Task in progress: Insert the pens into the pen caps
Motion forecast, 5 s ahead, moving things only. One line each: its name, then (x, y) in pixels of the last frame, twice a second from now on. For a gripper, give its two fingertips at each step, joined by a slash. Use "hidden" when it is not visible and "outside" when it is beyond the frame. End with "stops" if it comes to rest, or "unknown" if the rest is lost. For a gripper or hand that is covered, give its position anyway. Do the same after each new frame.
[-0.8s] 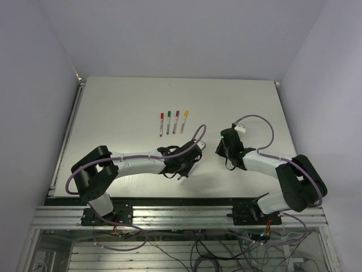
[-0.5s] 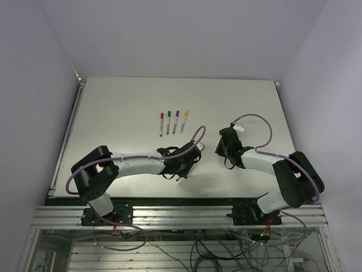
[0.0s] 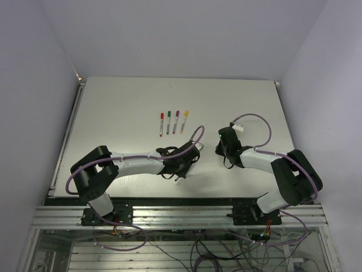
white pen with blue end: (183, 173) (195, 162) (204, 153) (207, 149) (208, 148) (207, 149) (205, 151) (202, 152) (202, 150) (197, 150) (195, 148)
blue pen cap: hidden hidden (218, 135) (217, 132) (216, 131) (214, 133) (211, 135) (206, 138) (203, 136) (198, 137) (197, 135)
robot's left gripper: (184, 172)/(184, 172) (190, 165)/(190, 165) (203, 155)/(203, 155) (206, 154)/(206, 154) (206, 154)/(206, 154) (206, 154)/(206, 154) (206, 153)/(206, 153) (202, 153)/(202, 153) (202, 151)/(202, 151) (197, 150)/(197, 150) (195, 148)/(195, 148)
robot's right gripper: (218, 148)/(219, 148) (218, 138)/(218, 139) (221, 129)/(222, 129) (220, 127)/(221, 128) (218, 128)/(219, 128) (215, 130)/(216, 130) (212, 132)/(213, 132) (207, 137)/(207, 137) (204, 134)/(205, 134) (198, 136)/(199, 136) (197, 133)/(198, 133)

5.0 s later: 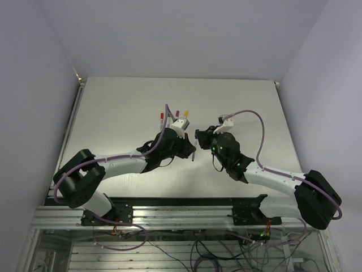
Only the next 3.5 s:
white pen with blue end: (195, 147) (198, 134) (197, 124) (193, 123) stops
blue pen cap: (197, 134) (200, 121) (201, 113) hidden (196, 115) stops
robot's left gripper: (195, 148)/(195, 148) (196, 140)/(196, 140) (197, 122)/(197, 122) (193, 124)/(193, 124) (190, 125)/(196, 126) (186, 115)/(195, 117) (163, 122)/(173, 123) (147, 133)/(157, 132)
robot's right gripper: (197, 132)/(198, 132) (214, 122)/(220, 123) (227, 133)/(233, 135) (227, 135)/(233, 137) (225, 136)/(231, 138) (229, 134)/(234, 137) (254, 134)/(259, 139) (262, 143)/(267, 148)

